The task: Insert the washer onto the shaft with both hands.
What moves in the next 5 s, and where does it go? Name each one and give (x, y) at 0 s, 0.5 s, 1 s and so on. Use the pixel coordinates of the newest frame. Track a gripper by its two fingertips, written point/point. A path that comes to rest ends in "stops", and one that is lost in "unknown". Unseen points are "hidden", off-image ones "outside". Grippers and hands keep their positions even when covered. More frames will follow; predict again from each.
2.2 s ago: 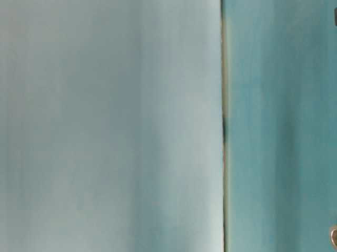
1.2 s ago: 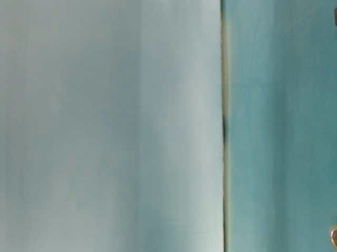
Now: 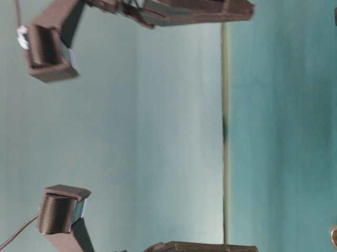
left gripper: (256, 250)/(263, 251) (264, 251)/(283, 251) (276, 245)/(301, 250) (290, 237)/(320, 248) (302, 230)/(334, 247) (313, 232)/(336, 249) (323, 233)/(336, 250) (325, 232)/(336, 248) stops
right gripper: (250, 14)/(253, 9) (258, 29)/(278, 15) (269, 30)/(297, 12) (281, 27)/(316, 6) (294, 24)/(331, 1) (307, 24)/(334, 1) (319, 24)/(336, 1) (323, 23)/(336, 1) (326, 24)/(336, 2) (328, 25)/(336, 4) (330, 26)/(336, 5)

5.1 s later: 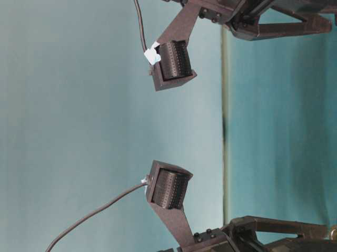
silver metal washer: (335, 237) (335, 237) (335, 237) (335, 237) (335, 237) (336, 236) (336, 236) (336, 236) (336, 236) (326, 231) (299, 216)
threaded steel shaft: (336, 17) (336, 17) (336, 17) (336, 17) (336, 17) (336, 17) hidden hidden hidden hidden (329, 40)
left gripper: (328, 231)/(336, 247) (328, 230)/(336, 247) (326, 228)/(336, 244) (325, 227)/(336, 243) (326, 227)/(336, 243) (332, 230)/(336, 238) (334, 231)/(336, 237) (334, 231)/(336, 237) (334, 231)/(336, 237) (322, 226)/(329, 233) (291, 211)/(303, 218)
right gripper: (331, 26)/(336, 5) (331, 25)/(336, 5) (331, 25)/(336, 6) (330, 25)/(336, 6) (331, 25)/(336, 7) (332, 25)/(336, 11) (336, 22)/(336, 16) (336, 22)/(336, 17) (336, 22)/(336, 17) (335, 24)/(336, 20) (328, 26)/(334, 24)

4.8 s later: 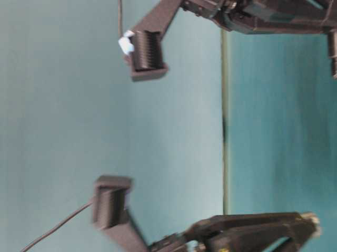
silver metal washer: (310, 224) (279, 201) (261, 184) (250, 170) (250, 158) (247, 143) (250, 132) (250, 124) (253, 117) (257, 108) (261, 100)
threaded steel shaft: (334, 42) (319, 37) (316, 36) (309, 33) (302, 41) (302, 53) (299, 60) (294, 64) (283, 72) (280, 74) (277, 74)
left gripper: (302, 219)/(314, 226) (271, 197)/(284, 203) (254, 180)/(265, 184) (244, 168)/(252, 168) (244, 156)/(252, 154) (242, 141)/(249, 140) (245, 131)/(251, 128) (245, 123)/(251, 120) (249, 115)/(254, 112) (253, 107)/(258, 104) (256, 98)/(261, 94)
right gripper: (332, 28)/(336, 26) (322, 22)/(330, 22) (320, 21)/(328, 20) (315, 19)/(323, 18) (309, 27)/(317, 26) (310, 40)/(318, 39) (308, 47)/(316, 47) (303, 51)/(311, 52) (291, 59)/(299, 61) (288, 62)/(295, 64) (287, 64)/(294, 66)

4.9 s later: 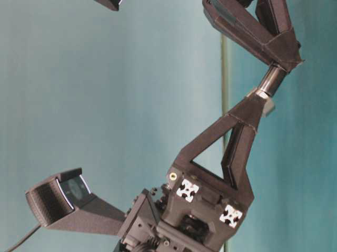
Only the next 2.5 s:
silver metal washer: (261, 102) (261, 89) (263, 81) (270, 81) (278, 84) (284, 82)
threaded steel shaft: (277, 75) (279, 72) (281, 69) (283, 68) (277, 80) (280, 82)
left gripper: (256, 100)/(261, 97) (257, 86)/(263, 82) (259, 76)/(264, 72) (266, 76)/(271, 72) (273, 79)/(278, 75) (279, 77)/(284, 73)
right gripper: (285, 64)/(292, 67) (292, 62)/(299, 65) (296, 60)/(303, 64) (297, 59)/(304, 63) (289, 68)/(296, 73) (291, 69)/(298, 74)

